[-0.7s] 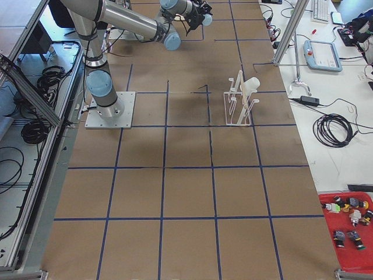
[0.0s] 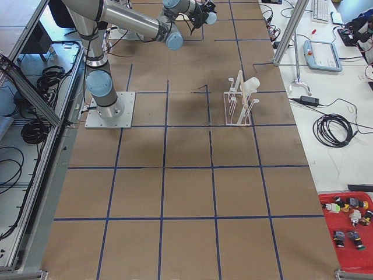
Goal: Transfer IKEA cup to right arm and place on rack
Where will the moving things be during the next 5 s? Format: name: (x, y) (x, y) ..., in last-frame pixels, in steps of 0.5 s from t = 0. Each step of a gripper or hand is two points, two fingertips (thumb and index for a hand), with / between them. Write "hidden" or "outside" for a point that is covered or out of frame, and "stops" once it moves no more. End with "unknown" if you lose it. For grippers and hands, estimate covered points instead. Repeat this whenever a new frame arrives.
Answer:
light blue cup: (211, 18) (222, 24) (232, 33) (240, 44) (249, 61) (258, 77) (267, 93) (263, 94) (260, 98) (257, 102) (254, 106)
robot's left gripper: (208, 5)/(196, 8) outside outside outside outside/(216, 1) outside outside outside outside outside outside
robot's right gripper: (215, 14)/(207, 23) (228, 19)/(221, 30) (239, 30)/(235, 43) (247, 47)/(246, 59) (260, 65)/(262, 76) (271, 86)/(273, 96) (271, 89)/(273, 98) (268, 89)/(270, 98) (265, 91)/(267, 101) (263, 90)/(265, 100) (261, 90)/(263, 103)

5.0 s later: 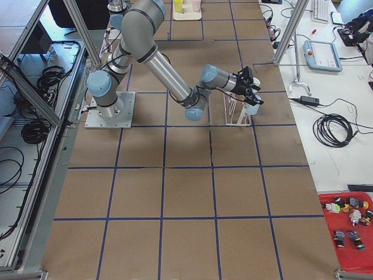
person's hand: outside outside (350, 15)/(348, 12) (343, 12)/(341, 10) (339, 12)/(336, 10) (338, 14)/(335, 12) (347, 21)/(344, 19) (351, 24)/(348, 23) outside outside outside
robot's right gripper: (261, 90)/(263, 102) (263, 87)/(265, 100) (264, 70)/(267, 84) (250, 58)/(253, 72) (225, 53)/(227, 67) (202, 48)/(202, 62) (194, 41)/(192, 54) stops

